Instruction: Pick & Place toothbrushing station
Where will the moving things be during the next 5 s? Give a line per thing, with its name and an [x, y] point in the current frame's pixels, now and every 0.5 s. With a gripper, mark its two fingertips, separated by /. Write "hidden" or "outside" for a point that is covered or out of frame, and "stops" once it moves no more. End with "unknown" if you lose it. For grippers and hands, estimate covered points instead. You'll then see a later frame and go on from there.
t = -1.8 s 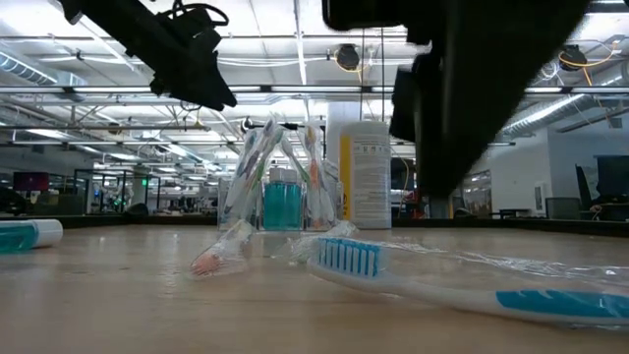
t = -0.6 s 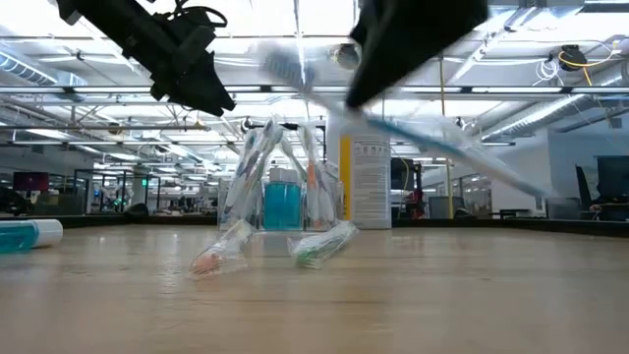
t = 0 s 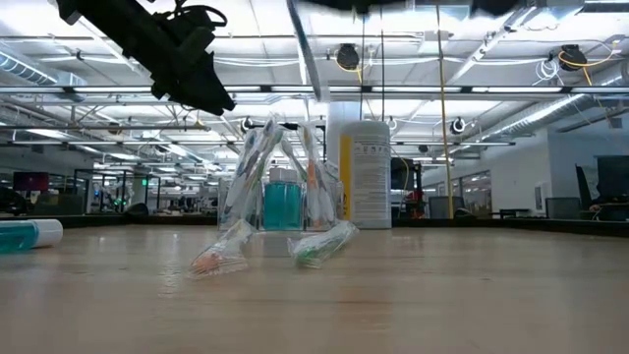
wrapped blue toothbrush: [300, 34] [321, 116] [323, 168] [321, 171] [321, 173] [319, 174] [308, 173] stops
small blue mouthwash bottle: [20, 235] [20, 235] [20, 235] [20, 235] [20, 235] [20, 235] [20, 235] [98, 182] [208, 116] [280, 128] [298, 145]
robot's left gripper: [225, 112]/[234, 107] [228, 108]/[238, 103] [228, 109]/[237, 104] [227, 109]/[237, 104] [207, 132]/[208, 117] [49, 193]/[59, 183] [22, 232]/[40, 221] [15, 250]/[25, 247] [217, 124]/[223, 115] [297, 88]/[304, 83] [308, 124]/[315, 121]
robot's right gripper: outside [322, 90]/[322, 90] [324, 143]/[324, 143] [321, 153]/[321, 153] [324, 161]/[324, 161] [325, 166]/[326, 165] [320, 157]/[325, 155] [319, 155]/[326, 154] [324, 172]/[329, 169] [346, 173]/[352, 166] [348, 175]/[353, 169]

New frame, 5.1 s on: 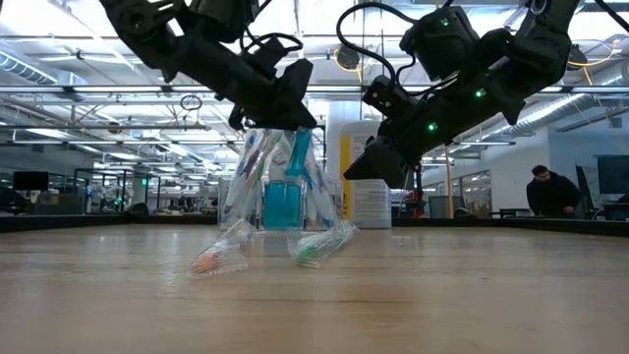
small blue mouthwash bottle: [300, 148] [299, 154] [304, 172] [303, 180] [300, 195] stops
wrapped orange toothbrush: [224, 247] [224, 247] [224, 247] [224, 247] [224, 247] [224, 247] [224, 247] [222, 247] [218, 211] [234, 195] [249, 179]
robot's left gripper: [307, 125]/[314, 122] [306, 127]/[312, 126] [317, 139]/[324, 139] [312, 145]/[323, 146] [311, 135]/[321, 135] [292, 109]/[297, 91] [226, 203]/[241, 192] [236, 246]/[249, 238] [265, 179]/[265, 178] [253, 51]/[254, 51] [258, 105]/[258, 105]

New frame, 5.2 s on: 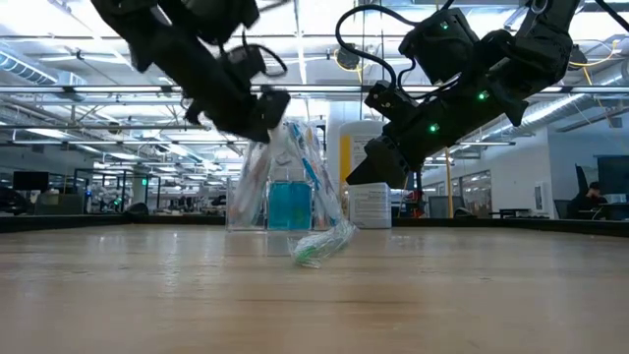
robot's left gripper: [269, 140]/[269, 140] [262, 152]/[264, 153] [258, 151]/[265, 156] [259, 106]/[271, 115] [196, 72]/[206, 83] [158, 54]/[167, 57] [151, 90]/[159, 92] [174, 102]/[180, 102] [180, 98]/[186, 98] stops
robot's right gripper: [350, 180]/[357, 175] [350, 180]/[357, 175] [342, 181]/[349, 182] [338, 177]/[345, 185] [296, 52]/[300, 78] [361, 181]/[375, 191] [355, 210]/[368, 220] [354, 209]/[366, 220] [353, 229]/[366, 238] [353, 232]/[360, 237] [353, 228]/[353, 228]

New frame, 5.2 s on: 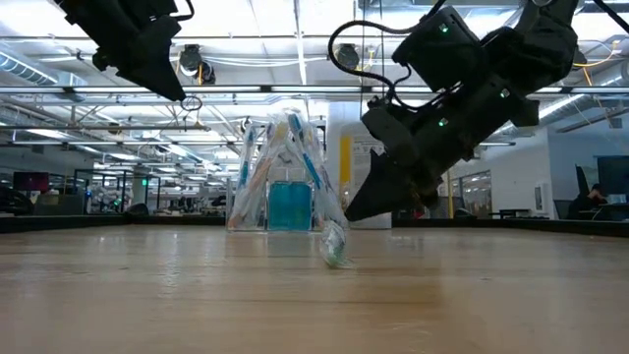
wrapped blue toothbrush: [313, 171] [313, 171] [313, 171] [313, 171] [313, 171] [313, 171] [313, 171] [313, 171] [319, 170] [325, 171] [329, 172]
small blue mouthwash bottle: [300, 198] [300, 198] [300, 198] [300, 198] [300, 198] [300, 198] [300, 198] [300, 198] [300, 198] [294, 198] [287, 198]
wrapped green toothbrush: [334, 241] [333, 232] [341, 235] [353, 242] [375, 243] [360, 176] [333, 85] [323, 125] [328, 164] [330, 172] [331, 173]
robot's left gripper: [180, 98]/[186, 98] [180, 98]/[186, 98] [180, 98]/[186, 98] [180, 98]/[186, 98] [180, 98]/[186, 98] [180, 98]/[186, 98] [180, 98]/[186, 98] [180, 98]/[186, 98] [180, 98]/[187, 97] [202, 85]/[209, 83] [256, 100]/[264, 98]
robot's right gripper: [350, 214]/[350, 214] [339, 188]/[341, 189] [330, 213]/[343, 227] [323, 240]/[334, 246] [327, 248]/[330, 250] [318, 174]/[318, 174] [317, 28]/[317, 28] [316, 83]/[316, 83] [314, 137]/[314, 137] [345, 151]/[345, 151] [339, 154]/[340, 154]

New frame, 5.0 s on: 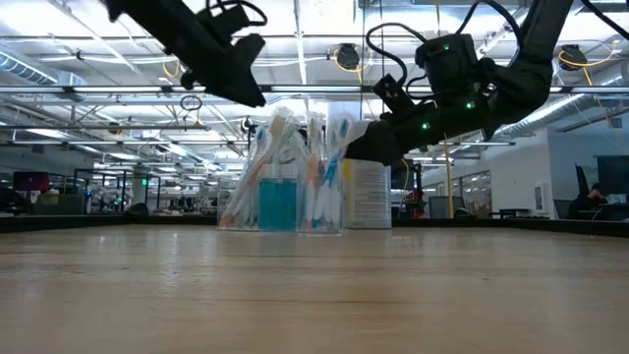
wrapped orange toothbrush: [253, 173] [253, 173] [254, 174] [251, 173] [238, 170] stops
robot's left gripper: [258, 103]/[265, 102] [283, 100]/[288, 97] [292, 118]/[296, 118] [289, 115]/[289, 115] [251, 116]/[251, 116] [243, 127]/[244, 127] [240, 125]/[246, 125] [239, 97]/[247, 95] [273, 102]/[282, 99] [277, 105]/[281, 104] [278, 99]/[278, 99]
robot's right gripper: [339, 154]/[340, 154] [337, 141]/[341, 140] [360, 123]/[363, 122] [363, 109]/[365, 108] stops

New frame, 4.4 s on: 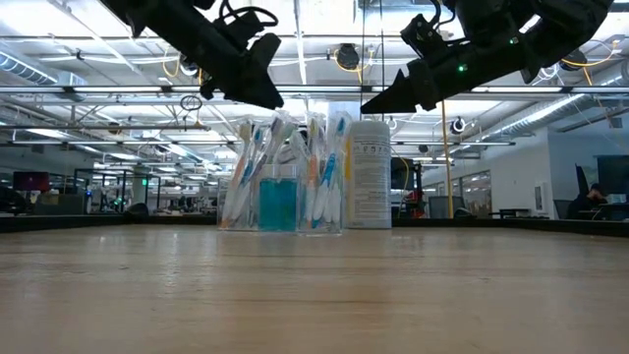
robot's left gripper: [277, 104]/[283, 102] [277, 103]/[278, 102] [276, 101]/[277, 100] [275, 105]/[281, 103] [280, 118]/[285, 116] [273, 116]/[273, 116] [248, 117]/[249, 116] [245, 119]/[249, 119] [268, 79]/[274, 78] [292, 104]/[298, 104] [292, 118]/[298, 116]

